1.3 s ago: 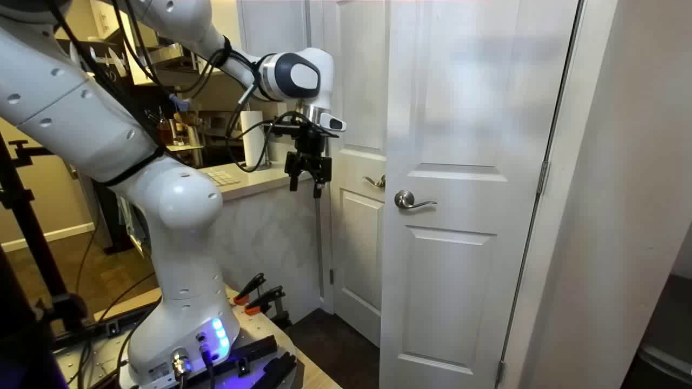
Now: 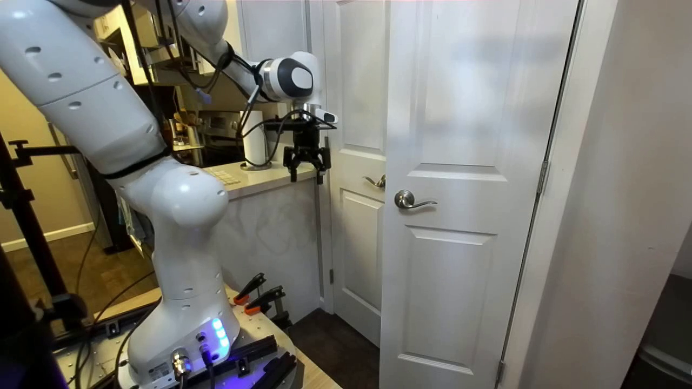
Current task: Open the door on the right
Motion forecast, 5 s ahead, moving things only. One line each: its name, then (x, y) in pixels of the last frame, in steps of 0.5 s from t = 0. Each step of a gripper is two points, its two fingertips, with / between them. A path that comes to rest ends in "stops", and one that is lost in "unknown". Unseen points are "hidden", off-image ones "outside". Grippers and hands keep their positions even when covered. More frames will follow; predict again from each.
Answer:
gripper: (319, 185)/(295, 183) (330, 170)/(307, 171) (348, 154)/(325, 158) (362, 142)/(339, 148) (376, 128)/(355, 139) (387, 112)/(366, 128) (395, 104)/(375, 123) (400, 101)/(379, 122) (399, 101)/(377, 124) (397, 99)/(374, 125) (402, 95)/(378, 123)

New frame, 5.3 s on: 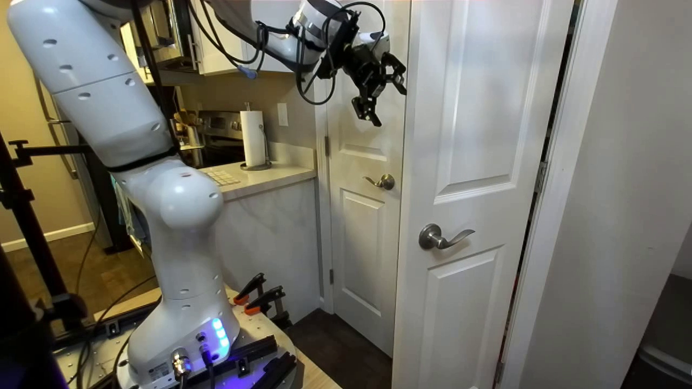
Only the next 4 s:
white panel door with silver lever handle: (471, 184) (472, 184) (472, 184) (473, 184) (475, 183) (478, 183) (484, 182) (493, 182) (493, 182)
gripper: (404, 93)/(381, 123) (406, 97)/(386, 128) (403, 103)/(384, 133) (385, 109)/(367, 132) (399, 92)/(382, 117) (427, 83)/(408, 111) (450, 69)/(430, 104) (467, 51)/(447, 94) (429, 92)/(411, 117)

